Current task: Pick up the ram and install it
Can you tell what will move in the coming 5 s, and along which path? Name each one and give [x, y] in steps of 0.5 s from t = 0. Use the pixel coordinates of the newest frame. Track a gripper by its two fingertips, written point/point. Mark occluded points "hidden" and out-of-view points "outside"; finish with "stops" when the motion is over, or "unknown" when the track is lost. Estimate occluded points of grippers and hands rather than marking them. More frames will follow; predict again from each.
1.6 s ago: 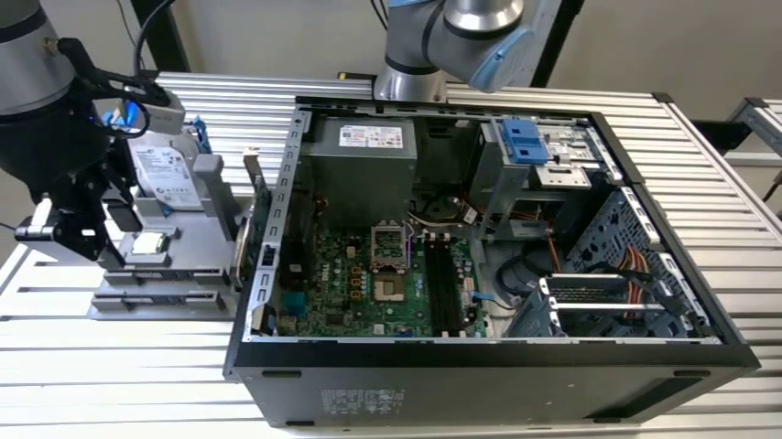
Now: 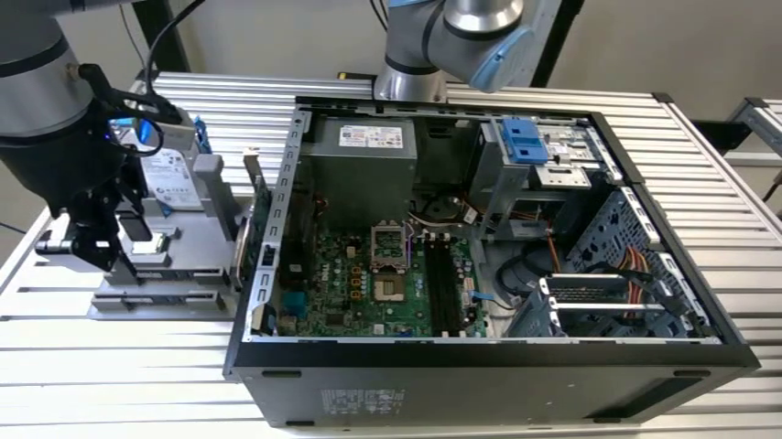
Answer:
gripper: [143, 218]/[114, 284] [146, 221]/[117, 286] [147, 225]/[120, 289] [149, 226]/[121, 291] [150, 227]/[123, 292] [150, 228]/[124, 294] [151, 230]/[125, 296] [151, 233]/[125, 298] [153, 236]/[127, 301] stops

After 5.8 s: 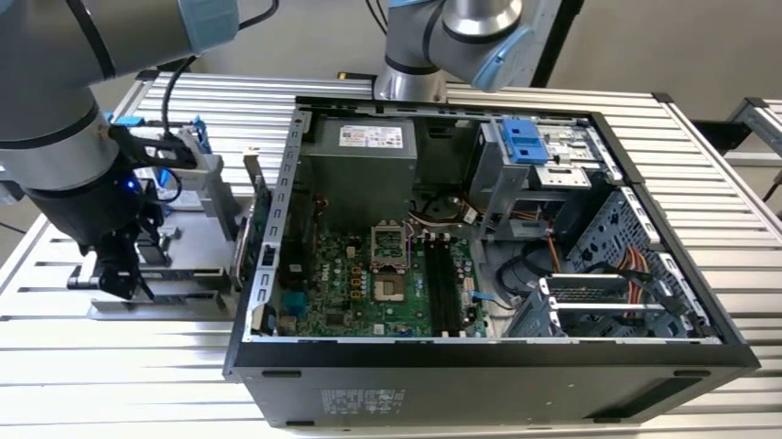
gripper: [158, 244]/[133, 308] [160, 246]/[135, 310] [162, 248]/[137, 312] [163, 249]/[139, 312] [165, 250]/[141, 313] [166, 252]/[142, 315] [167, 254]/[143, 317] [167, 257]/[144, 320] [167, 262]/[143, 325] stops

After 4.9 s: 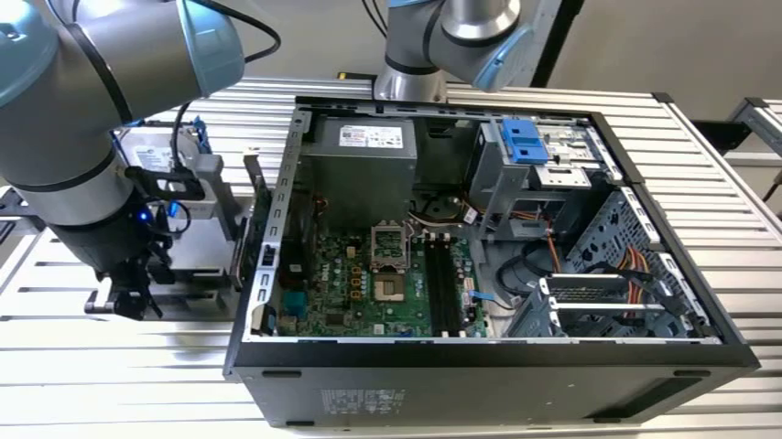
gripper: [167, 265]/[143, 328] [167, 265]/[144, 328] [167, 265]/[144, 328] [168, 264]/[144, 327] [168, 263]/[145, 326] [168, 263]/[145, 327] [167, 264]/[144, 328] [167, 264]/[144, 328] [166, 266]/[144, 329] [166, 266]/[144, 330] [159, 302]/[159, 302]

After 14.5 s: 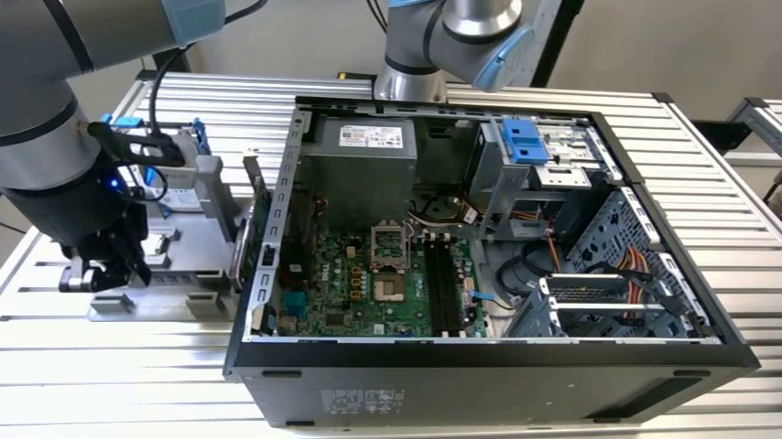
RAM stick: [138, 280] [137, 279] [136, 277] [134, 276] [133, 274] [132, 273] [131, 271] [130, 270] stops
gripper: [141, 281]/[141, 281] [140, 280]/[140, 280] [139, 278]/[139, 278] [138, 277]/[138, 277] [137, 276]/[137, 276] [136, 275]/[136, 275] [135, 273]/[135, 273] [133, 272]/[133, 272] stops

